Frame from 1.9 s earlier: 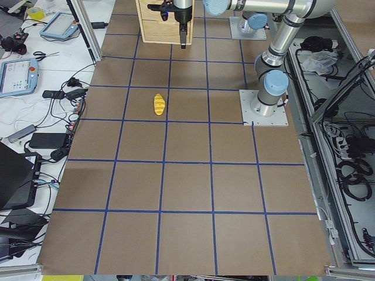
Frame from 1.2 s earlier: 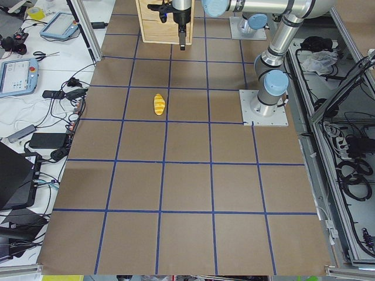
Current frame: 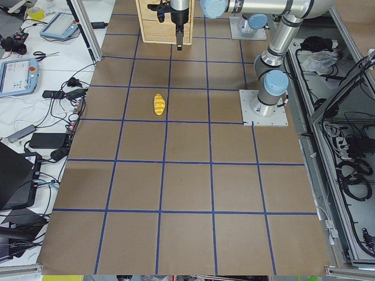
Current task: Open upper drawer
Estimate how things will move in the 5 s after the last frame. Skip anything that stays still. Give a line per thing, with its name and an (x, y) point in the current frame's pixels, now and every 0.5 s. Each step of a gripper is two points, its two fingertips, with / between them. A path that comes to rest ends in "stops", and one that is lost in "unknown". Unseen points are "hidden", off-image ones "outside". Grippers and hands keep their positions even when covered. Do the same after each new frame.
robot's left gripper: (180, 50)/(179, 38) (173, 42)/(172, 29) (170, 31)/(168, 17) (170, 24)/(167, 11) (168, 20)/(164, 6) stops

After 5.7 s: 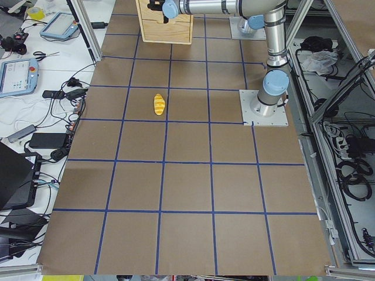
wooden upper drawer with black handle: (165, 9) (165, 10) (165, 10) (165, 11) (164, 12) (164, 14) (163, 16) stops
robot's left gripper: (166, 23)/(163, 10) (164, 26)/(162, 13) (163, 28)/(161, 15) (164, 29)/(162, 17) (164, 31)/(162, 19) (164, 33)/(161, 21) (163, 36)/(160, 25) stops

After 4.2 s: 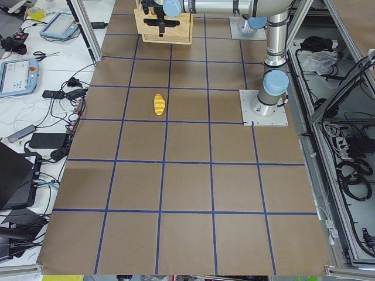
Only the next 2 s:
robot's left gripper: (163, 38)/(160, 27) (163, 39)/(161, 27) (162, 39)/(162, 28) (167, 44)/(166, 33) (170, 53)/(169, 41)

